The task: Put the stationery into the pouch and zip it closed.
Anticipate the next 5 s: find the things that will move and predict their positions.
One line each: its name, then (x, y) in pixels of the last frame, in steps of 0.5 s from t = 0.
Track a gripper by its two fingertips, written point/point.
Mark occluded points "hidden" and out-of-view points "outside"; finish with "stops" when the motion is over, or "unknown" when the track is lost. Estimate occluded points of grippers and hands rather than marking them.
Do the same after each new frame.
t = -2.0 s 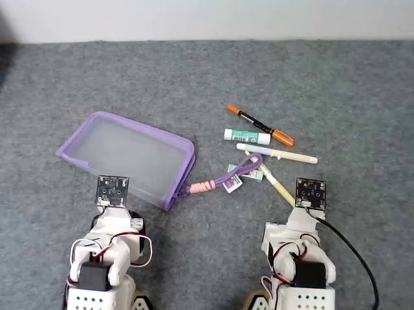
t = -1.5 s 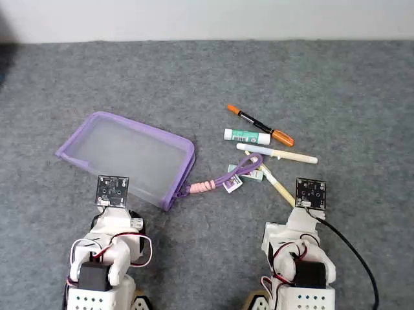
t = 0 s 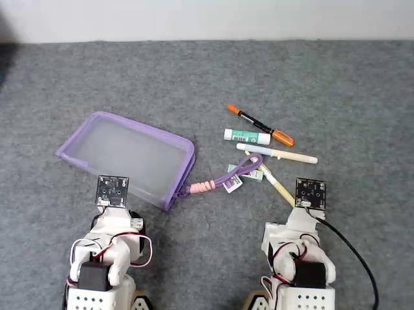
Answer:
purple mesh zipper pouch: (129, 159) (129, 159) (129, 159) (129, 159) (129, 159) (129, 159) (129, 159) (128, 155) (126, 147) (124, 147) (121, 148)
left gripper: (124, 212)/(131, 212) (124, 212)/(131, 212) (124, 212)/(131, 212) (124, 212)/(131, 212) (124, 212)/(131, 212) (124, 212)/(131, 212) (124, 212)/(131, 212) (124, 212)/(131, 212) (125, 211)/(132, 211) (120, 199)/(131, 199) (108, 181)/(130, 180)
right gripper: (278, 225)/(285, 225) (264, 215)/(271, 214) (257, 199)/(264, 196) (241, 171)/(252, 165) (204, 180)/(215, 165) (202, 190)/(206, 177) (202, 188)/(204, 180) (196, 178)/(199, 171) (183, 166)/(188, 161) (174, 172)/(179, 167) (167, 175)/(171, 170)

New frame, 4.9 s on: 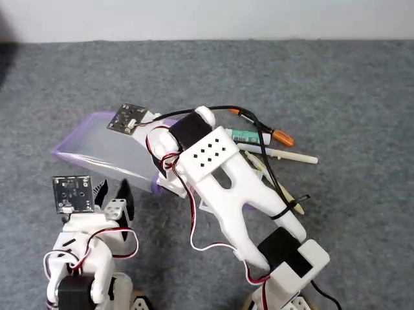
purple mesh zipper pouch: (122, 149) (116, 144) (113, 147) (112, 150) (111, 154) (149, 154) (146, 155) (140, 165) (141, 161) (143, 158) (144, 158)
left gripper: (105, 180)/(125, 180) (120, 183)/(151, 183) (105, 185)/(135, 185) (104, 185)/(133, 184) (103, 186)/(130, 183) (104, 182)/(110, 183) (102, 181)/(107, 181) (96, 188)/(101, 189) (102, 181)/(108, 181) (108, 174)/(114, 174) (110, 173)/(116, 174)
right gripper: (169, 178)/(173, 172) (158, 165)/(162, 160) (148, 170)/(153, 165) (147, 177)/(151, 172) (146, 183)/(150, 178) (162, 196)/(166, 191) (201, 181)/(206, 175) (216, 177)/(220, 171) (217, 173)/(221, 168) (218, 170)/(221, 164) (221, 166)/(225, 161)

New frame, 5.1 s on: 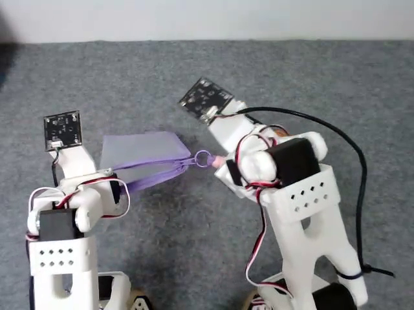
purple mesh zipper pouch: (144, 160) (157, 172) (160, 173) (157, 174) (157, 174) (157, 174) (157, 174) (157, 174) (155, 174) (151, 170) (148, 167)
mint green eraser: hidden hidden (245, 171) (245, 171) hidden hidden hidden (208, 147) (164, 146) (136, 152) (134, 156)
left gripper: (109, 176)/(115, 177) (118, 183)/(125, 186) (120, 181)/(125, 184) (115, 180)/(120, 183) stops
right gripper: (223, 165)/(227, 160) (245, 164)/(254, 154) (259, 165)/(273, 152) (252, 164)/(266, 148) (236, 174)/(248, 158) (239, 179)/(245, 165) (233, 174)/(239, 164) (208, 161)/(222, 153) (156, 156)/(173, 147) (128, 160)/(145, 151) (125, 162)/(142, 153)

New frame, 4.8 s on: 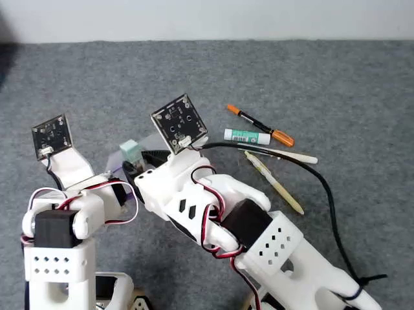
purple mesh zipper pouch: (149, 168) (147, 166) (147, 167) (147, 167) (146, 158) (146, 154) stops
mint green eraser: (133, 156) (135, 156) (137, 152) (139, 141) (136, 126) (131, 117) (135, 121) (138, 128) (140, 133) (138, 134) (141, 137)
left gripper: (112, 180)/(118, 182) (112, 180)/(118, 182) (111, 180)/(117, 182) (109, 170)/(115, 173) (107, 152)/(113, 154) (108, 149)/(114, 151) stops
right gripper: (125, 164)/(142, 154) (125, 160)/(142, 152) (124, 152)/(143, 144) (125, 139)/(145, 132) (122, 123)/(143, 117) (117, 112)/(137, 106) (121, 118)/(140, 112) (124, 125)/(142, 118) (124, 130)/(142, 121) (122, 131)/(140, 122) (125, 135)/(143, 123)

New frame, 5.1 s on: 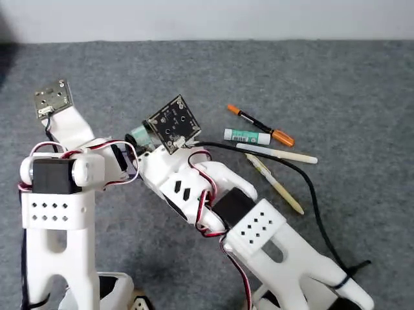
purple mesh zipper pouch: (148, 154) (149, 155) (149, 153) (148, 144) (148, 134) (149, 134) (151, 134) (152, 134) (154, 133) stops
mint green eraser: (144, 138) (149, 141) (151, 141) (145, 130) (138, 119) (142, 117) (146, 114) (138, 116) hidden hidden hidden
left gripper: (110, 147)/(116, 150) (110, 147)/(116, 150) (110, 145)/(116, 148) (110, 134)/(116, 136) (111, 123)/(116, 125) stops
right gripper: (127, 136)/(146, 123) (135, 141)/(154, 130) (137, 140)/(156, 130) (131, 128)/(149, 118) (125, 116)/(142, 107) (128, 116)/(147, 102) (138, 116)/(157, 101) (140, 124)/(159, 114) (139, 134)/(145, 129) (193, 139)/(202, 133) (246, 143)/(260, 137)

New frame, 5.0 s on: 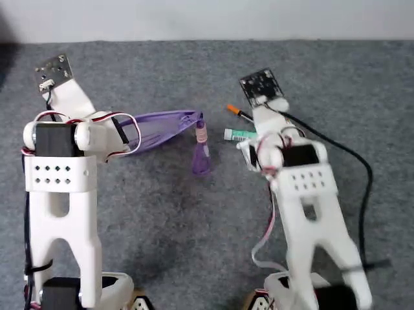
yellow click pen: hidden hidden (269, 187) (263, 192) (256, 182) (231, 156) (183, 112) (157, 105) (162, 134) hidden hidden
right gripper: (246, 143)/(260, 137) (245, 154)/(260, 147) (245, 161)/(257, 155) (251, 158)/(259, 156) (250, 146)/(260, 143) (228, 124)/(243, 117) (181, 82)/(196, 75) (154, 64)/(176, 55) (170, 67)/(191, 58) (224, 94)/(235, 91) (246, 132)/(261, 126)

